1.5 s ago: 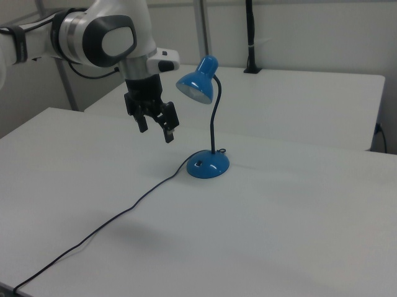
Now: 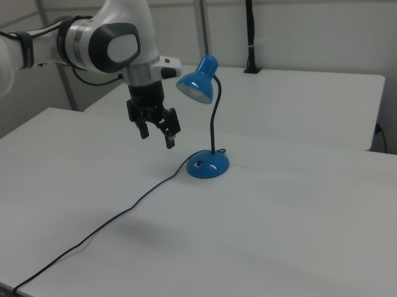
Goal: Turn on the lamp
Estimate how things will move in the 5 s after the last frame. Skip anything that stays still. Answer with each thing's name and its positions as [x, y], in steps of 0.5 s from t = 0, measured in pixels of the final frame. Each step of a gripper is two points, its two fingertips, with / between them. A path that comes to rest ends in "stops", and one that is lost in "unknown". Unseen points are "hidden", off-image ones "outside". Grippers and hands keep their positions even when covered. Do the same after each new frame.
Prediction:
gripper: [171, 147]/[147, 138] [167, 148]/[154, 145] [175, 141]/[175, 141] [187, 152]/[187, 152] [194, 160]/[194, 160] [197, 158]/[197, 158] [202, 158]/[201, 158] [202, 153]/[202, 153] [200, 159]/[200, 159] stops

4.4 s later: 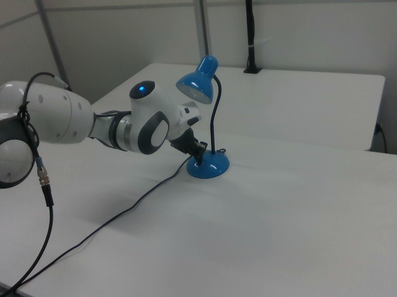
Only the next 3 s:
gripper: [200, 159]/[200, 159] [200, 159]/[200, 159] [201, 159]/[201, 159] [201, 159]/[201, 159] [191, 155]/[191, 155] [166, 158]/[155, 155] [153, 152]/[128, 144]

